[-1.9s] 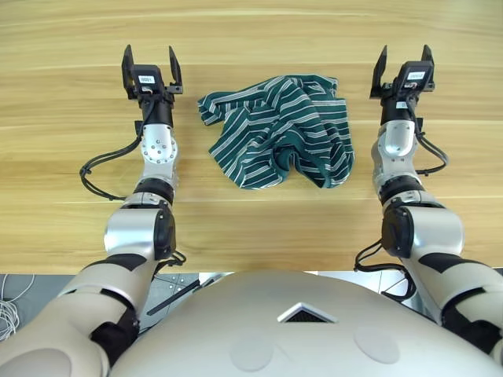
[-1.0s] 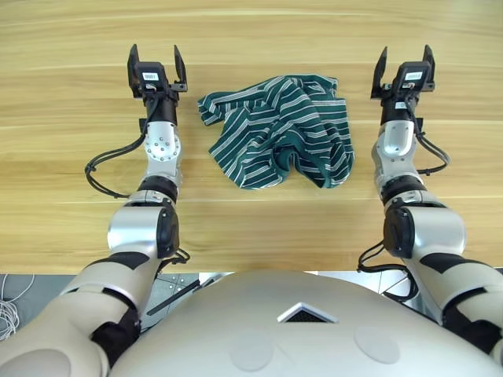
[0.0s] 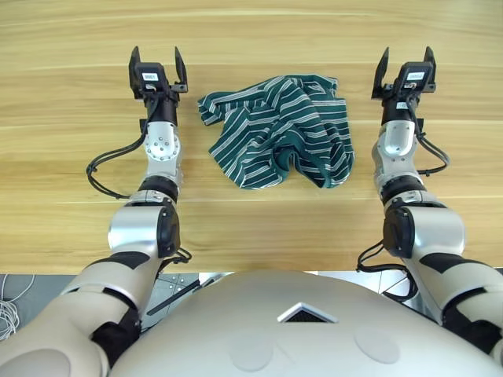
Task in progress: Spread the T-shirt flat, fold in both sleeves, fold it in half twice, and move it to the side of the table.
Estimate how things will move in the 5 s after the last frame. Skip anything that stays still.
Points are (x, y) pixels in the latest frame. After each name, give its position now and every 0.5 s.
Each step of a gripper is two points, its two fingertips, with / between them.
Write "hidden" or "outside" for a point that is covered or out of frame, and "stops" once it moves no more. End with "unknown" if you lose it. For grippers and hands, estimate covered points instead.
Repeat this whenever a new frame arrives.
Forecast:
green striped T-shirt: (283, 130) (283, 130) (283, 130) (283, 130) (283, 130) (283, 130) (283, 130) (282, 131) (289, 130) (271, 27) (272, 61)
left gripper: (137, 46)/(176, 46) (200, 131)/(234, 160) (222, 175)/(238, 207) (223, 174)/(229, 203) (228, 164)/(235, 192) (232, 155)/(237, 178) (233, 147)/(233, 158) (229, 147)/(229, 150) (156, 112)/(160, 116) outside (200, 102)/(202, 104)
right gripper: (388, 46)/(428, 46) (376, 114)/(416, 91) (347, 180)/(371, 149) (333, 195)/(344, 172) (338, 178)/(343, 167) (341, 167)/(342, 163) (342, 166)/(343, 162) (347, 149)/(348, 145) (444, 112)/(448, 108) outside (354, 73)/(357, 71)

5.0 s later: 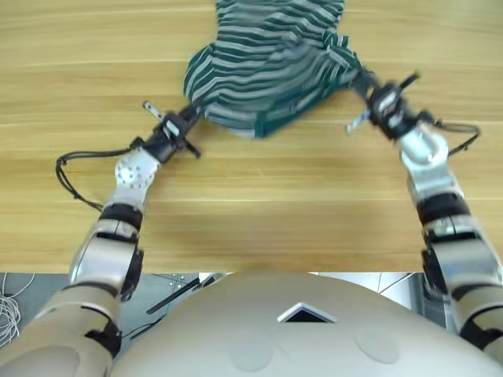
green striped T-shirt: (272, 61) (269, 123) (268, 135) (269, 134) (276, 145) (282, 150) (280, 150) (269, 152) (266, 152) (276, 142) (282, 136)
left gripper: (200, 102)/(202, 104) (203, 174)/(205, 177) (176, 190)/(191, 204) (117, 131)/(145, 142) (102, 116)/(133, 127) (148, 135)/(172, 152) (192, 153)/(205, 174) (162, 139)/(180, 159) (50, 107)/(83, 122) (49, 95)/(84, 109) (136, 148)/(156, 166)
right gripper: (354, 73)/(357, 71) (335, 188)/(336, 185) (347, 201)/(358, 183) (353, 160)/(365, 140) (367, 171)/(380, 153) (370, 155)/(389, 136) (372, 122)/(398, 101) (372, 117)/(398, 96) (335, 116)/(351, 96) (323, 108)/(333, 88) (321, 60)/(342, 32)

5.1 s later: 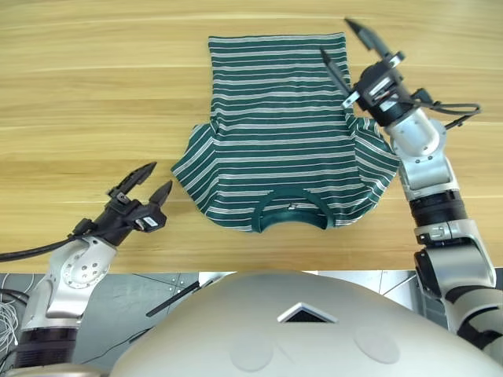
left gripper: (156, 162)/(172, 180) (175, 160)/(181, 180) (180, 156)/(184, 176) (182, 154)/(185, 171) (183, 159)/(185, 165) (180, 154)/(182, 158) (209, 155)/(211, 159) (228, 155)/(230, 161) (238, 154)/(241, 165) (234, 156)/(241, 175) (214, 128)/(229, 153)
right gripper: (321, 48)/(345, 18) (402, 8)/(447, 3) (421, 2)/(468, 0) (427, 3)/(473, 0) (434, 2)/(481, 0) (438, 6)/(484, 0) (436, 10)/(481, 0) (431, 15)/(474, 0) (425, 34)/(464, 13) (423, 103)/(451, 79) (380, 185)/(389, 167)

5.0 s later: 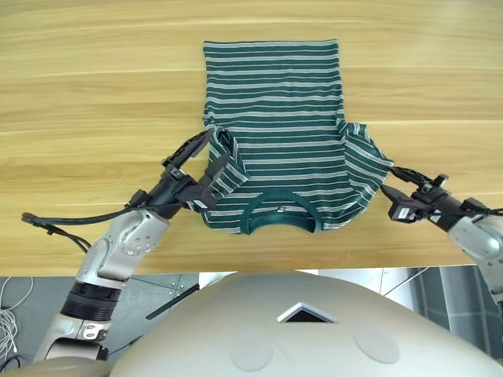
left gripper: (214, 128)/(229, 153) (211, 130)/(228, 153) (204, 127)/(223, 149) (206, 128)/(224, 150) (209, 131)/(227, 153) (214, 136)/(232, 158) (210, 136)/(227, 157) (174, 134)/(190, 156) (199, 185)/(203, 206) (218, 187)/(217, 207) (220, 196)/(220, 207)
right gripper: (380, 185)/(389, 167) (384, 172)/(385, 153) (377, 162)/(378, 158) (360, 159)/(362, 156) (348, 159)/(351, 154) (330, 172)/(337, 159) (338, 176)/(349, 156) (360, 155)/(383, 126) (379, 201)/(392, 180) (362, 213)/(365, 189) (362, 208)/(364, 195)

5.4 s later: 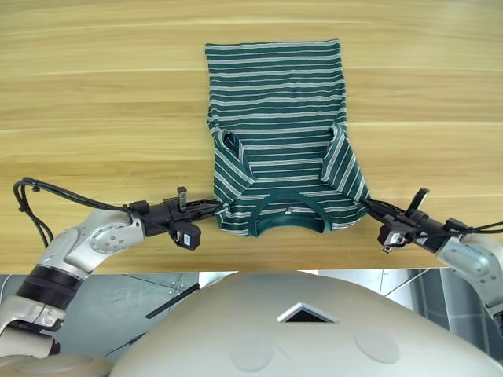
green striped T-shirt: (281, 137) (279, 134) (277, 127) (273, 111) (270, 100) (269, 99) (269, 107) (275, 142) (296, 163) (309, 176) (308, 175)
left gripper: (222, 203)/(222, 207) (215, 176)/(216, 180) (208, 144)/(209, 148) (201, 97)/(203, 101) (189, 52)/(200, 61) (154, 27)/(182, 39) (55, 3)/(98, 0) (89, 19)/(129, 22) (151, 115)/(166, 134) (197, 175)/(196, 203) (220, 182)/(215, 209)
right gripper: (362, 203)/(363, 200) (365, 172)/(366, 168) (364, 137)/(366, 133) (350, 93)/(352, 90) (339, 62)/(349, 50) (318, 64)/(335, 36) (242, 120)/(242, 90) (267, 177)/(261, 157) (324, 210)/(330, 186) (354, 233)/(365, 207) (345, 242)/(350, 213)

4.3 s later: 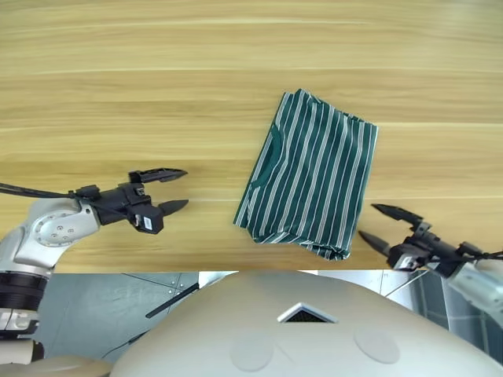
green striped T-shirt: (309, 176) (308, 176) (308, 175) (308, 175) (308, 175) (307, 169) (304, 161) (305, 174) (314, 152) (317, 141) (320, 130)
left gripper: (188, 173)/(189, 201) (211, 179)/(207, 207) (234, 186)/(226, 212) (250, 195)/(240, 217) (255, 204)/(249, 216) (251, 202)/(249, 206) (248, 197)/(246, 200) (255, 206)/(254, 210) (273, 137)/(273, 142) (270, 120)/(273, 128) (267, 102)/(273, 113)
right gripper: (358, 230)/(371, 204) (349, 238)/(356, 210) (339, 246)/(341, 217) (335, 247)/(333, 219) (333, 244)/(331, 227) (331, 228)/(331, 224) (333, 211)/(333, 207) (342, 224)/(343, 219) (351, 204)/(354, 198) (355, 166)/(363, 156) (359, 128)/(372, 113)

